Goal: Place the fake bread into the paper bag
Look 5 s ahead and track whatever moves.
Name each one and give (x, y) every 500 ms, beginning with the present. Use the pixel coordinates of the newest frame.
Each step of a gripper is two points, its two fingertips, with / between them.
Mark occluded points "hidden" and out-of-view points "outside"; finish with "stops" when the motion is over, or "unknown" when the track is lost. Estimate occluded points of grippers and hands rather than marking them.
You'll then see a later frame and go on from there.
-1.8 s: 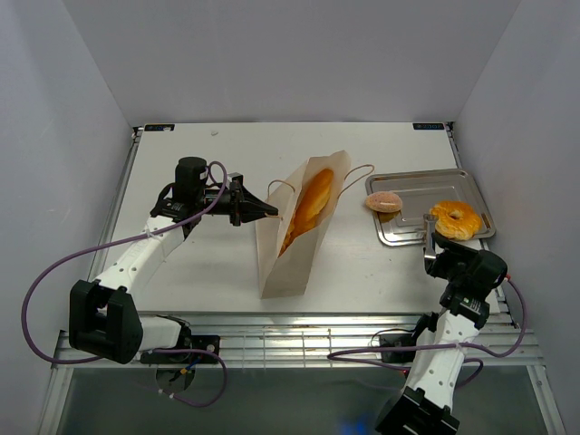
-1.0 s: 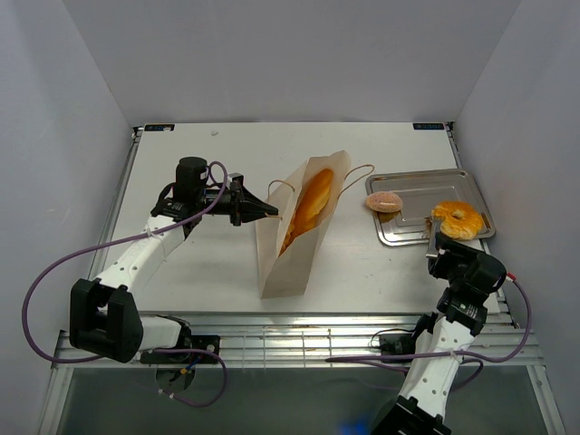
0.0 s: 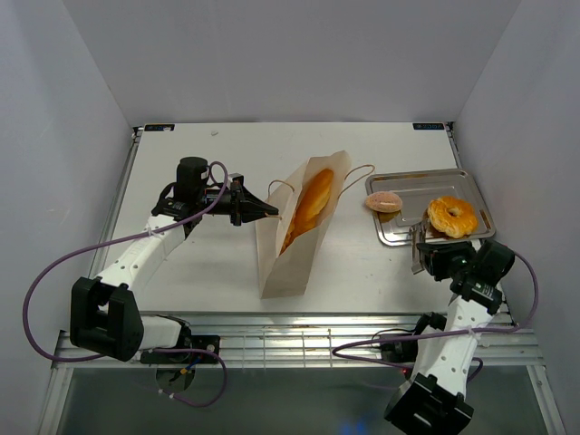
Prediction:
metal tongs: (418, 247) (402, 255) (375, 254) (361, 260) (358, 263) (361, 256) (371, 246) (381, 236) (391, 246) (404, 243) (411, 242)
robot's right gripper: (419, 244)/(419, 249) (406, 253)/(408, 255) (378, 250)/(380, 251) (354, 271)/(359, 272) (351, 266)/(365, 268) (343, 268)/(361, 268) (347, 266)/(350, 266) (367, 239)/(369, 240) (386, 249)/(387, 251) (398, 240)/(397, 245) (410, 237)/(404, 248)

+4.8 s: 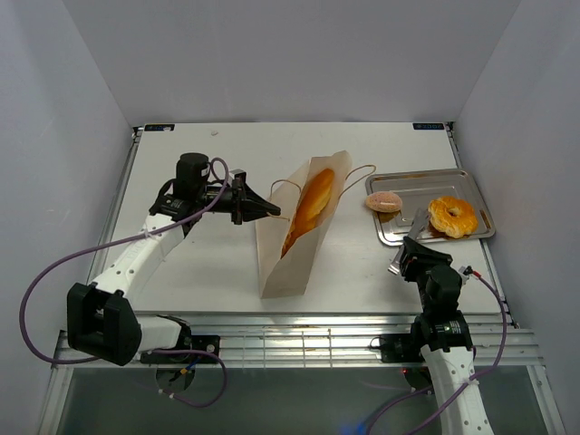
ring-shaped bread: (452, 217) (452, 217) (452, 217) (451, 214) (447, 200) (442, 185) (431, 159) (391, 87) (348, 109) (319, 167) (316, 195)
metal tongs: (410, 241) (413, 243) (417, 244) (420, 243) (420, 231) (420, 219) (418, 200) (404, 153) (389, 178) (386, 239) (387, 260)
robot's left gripper: (280, 211)/(280, 211) (287, 210)/(287, 210) (288, 210)/(288, 210) (288, 210)/(288, 210) (288, 210)/(288, 210) (288, 210)/(288, 210) (287, 208)/(287, 208) (286, 206)/(286, 206) (277, 203)/(277, 203) (268, 213)/(268, 213) (262, 214)/(262, 214)
robot's right gripper: (406, 238)/(403, 247) (416, 236)/(408, 248) (422, 237)/(414, 250) (421, 245)/(416, 256) (423, 242)/(419, 249) (427, 225)/(424, 230) (415, 202)/(415, 208) (406, 147)/(407, 153) (392, 174)/(393, 178) (387, 243)/(387, 246) (386, 268)/(388, 272)

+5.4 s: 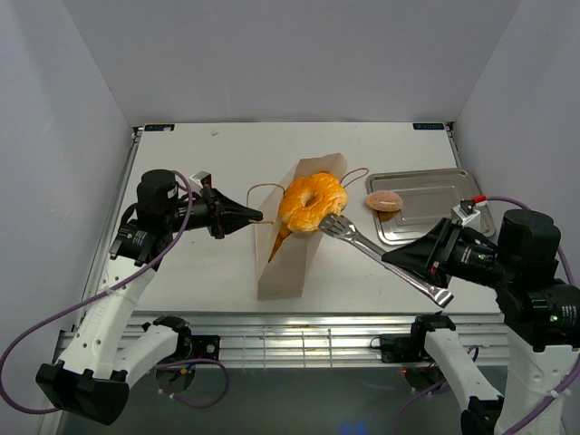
ring-shaped bread: (313, 203) (313, 202) (312, 199) (310, 193) (308, 191) (307, 189) (299, 217) stops
metal tongs: (385, 259) (385, 253) (384, 244) (380, 232) (377, 229) (375, 228) (374, 222) (373, 180) (429, 143) (413, 227) (405, 241)
robot's right gripper: (383, 255)/(384, 260) (383, 232)/(385, 238) (380, 241)/(382, 247) (376, 226)/(378, 232) (373, 221)/(374, 227) (371, 222)/(374, 230) (371, 223)/(373, 234) (372, 192)/(372, 196) (426, 136)/(426, 139) (413, 223)/(412, 228) (404, 237)/(403, 250)

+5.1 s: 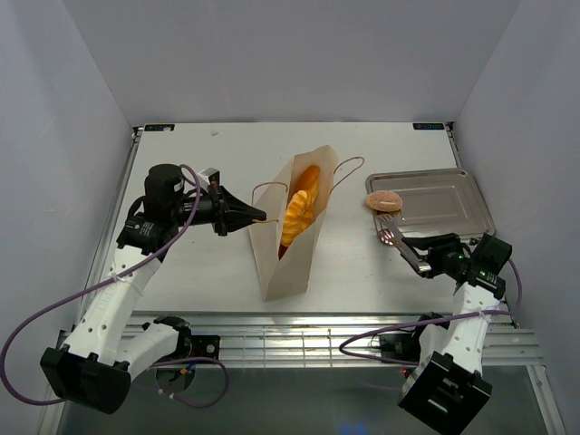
metal tongs: (403, 244) (400, 242) (381, 256) (374, 258) (373, 258) (372, 257) (373, 256) (372, 253) (368, 246) (374, 236) (395, 224)
robot's left gripper: (266, 215)/(266, 215) (267, 215)/(267, 215) (267, 215)/(267, 215) (267, 215)/(267, 215) (267, 218)/(267, 218) (266, 225)/(266, 225) (263, 234)/(263, 234) (261, 238)/(261, 238) (262, 235)/(262, 235) (263, 226)/(263, 226) (264, 224)/(264, 224)
robot's right gripper: (404, 238)/(402, 252) (406, 235)/(404, 251) (409, 230)/(406, 244) (387, 222)/(400, 242) (356, 258)/(381, 267) (364, 260)/(392, 268) (360, 261)/(389, 268) (355, 259)/(373, 264) (358, 270)/(360, 271) (364, 242)/(366, 243) (390, 226)/(391, 228)

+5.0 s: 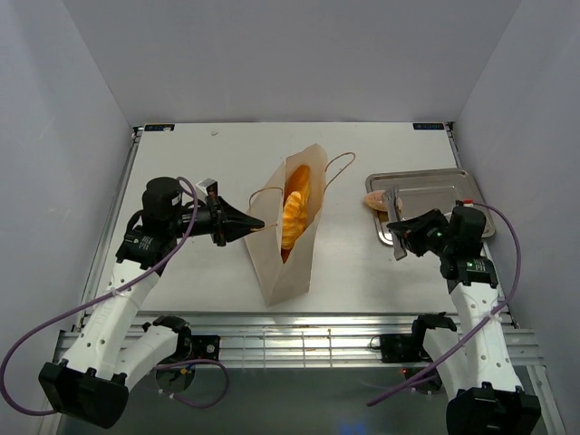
ring-shaped bread: (295, 220) (295, 220) (295, 220) (295, 220) (295, 220) (292, 221) (285, 222) (277, 223) (277, 226) stops
brown paper bag: (287, 226) (287, 226) (287, 226) (287, 226) (287, 226) (285, 226) (280, 226) (274, 227) (273, 229) stops
long bread loaf: (295, 208) (296, 208) (296, 208) (296, 208) (296, 208) (294, 208) (286, 210) (277, 211) (276, 213) stops
metal tongs: (395, 223) (391, 234) (380, 239) (367, 250) (360, 247) (358, 245) (358, 245) (358, 246) (352, 246) (339, 250) (335, 248)
robot's left gripper: (264, 224)/(264, 224) (266, 222)/(266, 222) (267, 222)/(267, 222) (267, 221)/(267, 221) (267, 222)/(267, 222) (259, 222)/(259, 222) (242, 236)/(242, 236) (244, 237)/(244, 237) (246, 245)/(246, 245) (248, 250)/(248, 250) (247, 254)/(247, 254)
robot's right gripper: (389, 226)/(390, 227) (389, 232)/(390, 245) (389, 235)/(389, 246) (390, 238)/(393, 248) (377, 254)/(388, 266) (370, 255)/(385, 263) (371, 252)/(386, 259) (368, 258)/(373, 260) (360, 261)/(361, 261) (339, 266)/(339, 266) (331, 260)/(341, 259)

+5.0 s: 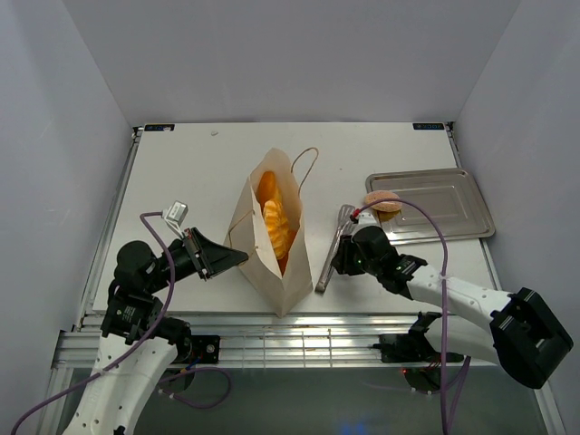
metal tongs: (335, 248) (335, 248) (332, 246) (324, 239) (326, 246) (330, 255) (333, 258) (333, 261) (329, 265) (324, 268) (318, 269)
robot's left gripper: (247, 254)/(247, 254) (247, 256)/(247, 256) (247, 258)/(247, 258) (246, 262)/(246, 262) (246, 264)/(246, 264) (245, 266)/(245, 266) stops
robot's right gripper: (332, 261)/(341, 260) (325, 258)/(338, 258) (324, 262)/(325, 262) (322, 249)/(323, 249) (332, 267)/(337, 266) (326, 261)/(351, 255) (342, 256)/(369, 254) (332, 266)/(354, 264) (324, 276)/(345, 269) (316, 272)/(332, 266) (318, 275)/(330, 270)

